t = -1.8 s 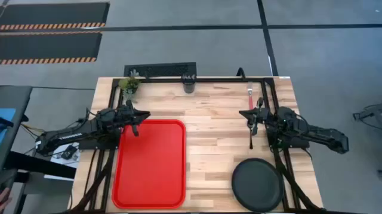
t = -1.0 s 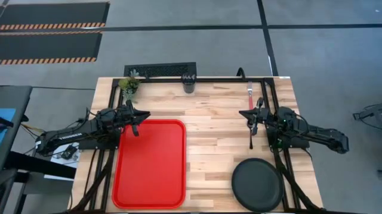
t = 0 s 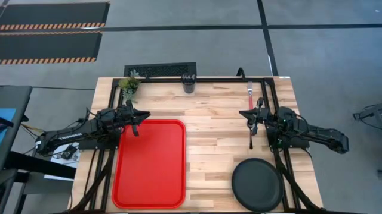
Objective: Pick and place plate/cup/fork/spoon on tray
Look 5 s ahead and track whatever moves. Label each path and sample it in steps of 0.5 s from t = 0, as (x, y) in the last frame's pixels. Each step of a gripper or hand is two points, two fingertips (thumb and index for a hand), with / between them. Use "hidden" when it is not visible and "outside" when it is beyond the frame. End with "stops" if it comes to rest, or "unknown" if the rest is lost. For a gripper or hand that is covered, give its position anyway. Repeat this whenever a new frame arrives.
red plastic tray: (150, 163) (150, 163) (150, 163) (150, 163) (150, 163) (150, 163) (150, 163) (150, 163) (152, 162) (157, 160) (174, 159)
robot's right gripper: (239, 113)/(239, 112) (239, 112)/(239, 111) (247, 103)/(248, 103) (234, 108)/(234, 108) (206, 117)/(206, 116) (187, 124)/(189, 122) (184, 137)/(189, 132) (183, 145)/(188, 141) (181, 144)/(185, 141) (183, 135)/(185, 134) (191, 124)/(193, 123)

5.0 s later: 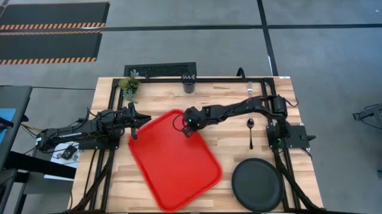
red plastic tray: (174, 159) (184, 150) (195, 141) (190, 141) stops
robot's right gripper: (191, 124)/(193, 123) (187, 111)/(188, 108) (184, 108)/(184, 105) (176, 109)/(176, 106) (172, 111)/(172, 109) (174, 110)/(174, 106) (174, 110)/(173, 105) (173, 114)/(173, 114) (177, 123)/(177, 122) (201, 136)/(201, 136) (207, 140)/(207, 140)

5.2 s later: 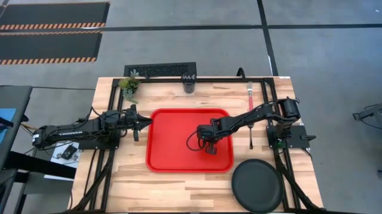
robot's right gripper: (209, 140)/(209, 140) (209, 139)/(209, 139) (208, 138)/(208, 138) (207, 137)/(207, 137) (206, 132)/(206, 131) (215, 126)/(215, 126) (236, 124)/(238, 123) (249, 133)/(253, 132) (250, 132)/(254, 131) (248, 132)/(251, 131) (247, 132)/(248, 132)

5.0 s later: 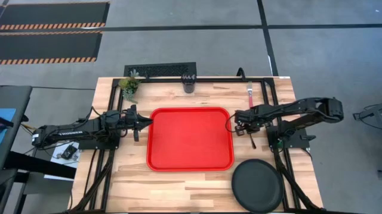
dark metal spoon: (250, 133) (232, 127) (229, 128) (226, 129) stops
robot's left gripper: (153, 121)/(153, 122) (153, 121)/(153, 122) (153, 121)/(153, 122) (153, 121)/(153, 122) (153, 121)/(153, 122) (153, 121)/(153, 122) (153, 121)/(153, 122) (153, 121)/(153, 122) (153, 121)/(153, 122) (154, 122)/(154, 123) (160, 113)/(160, 113)
robot's right gripper: (247, 132)/(248, 132) (230, 126)/(230, 126) (222, 130)/(222, 130) (225, 130)/(225, 130) (223, 129)/(225, 129) (223, 128)/(225, 128) (224, 128)/(226, 128) (224, 128)/(226, 128) (222, 120)/(222, 120) (209, 116)/(209, 116) (210, 106)/(210, 106)

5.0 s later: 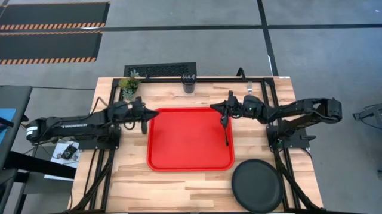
translucent gray cup: (189, 83) (189, 83) (189, 83) (189, 83) (189, 83) (182, 83) (166, 102) (160, 114) stops
human hand: outside outside (156, 213)/(161, 207) (161, 210)/(165, 202) (163, 209)/(167, 201) outside outside outside outside outside outside
robot's left gripper: (160, 113)/(160, 113) (175, 98)/(175, 98) (186, 85)/(186, 86) (187, 80)/(187, 85) (187, 83)/(187, 87) (184, 85)/(184, 85) (167, 106)/(167, 106) (162, 118)/(162, 118) stops

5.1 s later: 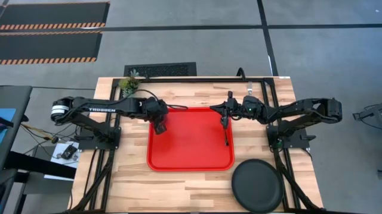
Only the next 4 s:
robot's left gripper: (164, 118)/(164, 118) (164, 117)/(165, 119) (164, 117)/(164, 119) (161, 112)/(162, 115) (160, 106)/(161, 108) (160, 121)/(160, 121) (158, 129)/(158, 129) stops
robot's right gripper: (210, 107)/(210, 107) (210, 107)/(210, 107) (210, 107)/(210, 107) (210, 107)/(210, 107) (210, 108)/(210, 107) (209, 113)/(209, 113) (219, 143)/(219, 143) (240, 166)/(240, 165) (245, 160)/(245, 154)

